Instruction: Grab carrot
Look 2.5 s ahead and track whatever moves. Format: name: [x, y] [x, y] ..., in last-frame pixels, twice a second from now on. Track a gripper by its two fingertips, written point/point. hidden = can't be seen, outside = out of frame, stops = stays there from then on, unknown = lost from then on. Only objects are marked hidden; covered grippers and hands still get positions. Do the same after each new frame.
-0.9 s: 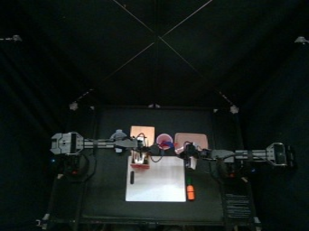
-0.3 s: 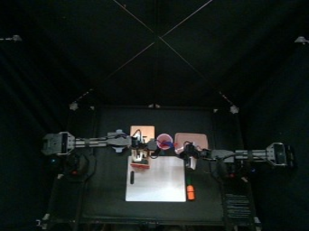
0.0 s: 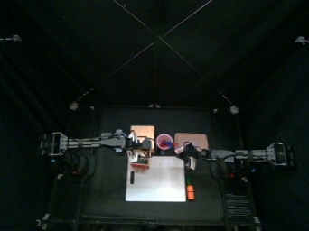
robot's left gripper: [142, 147]/[142, 158] [136, 147]/[137, 157] [132, 145]/[133, 156] stops
robot's right gripper: [177, 158]/[177, 158] [175, 161]/[175, 161] [174, 160]/[174, 160] [176, 166]/[176, 166] [186, 180]/[190, 175] [189, 186]/[197, 183]

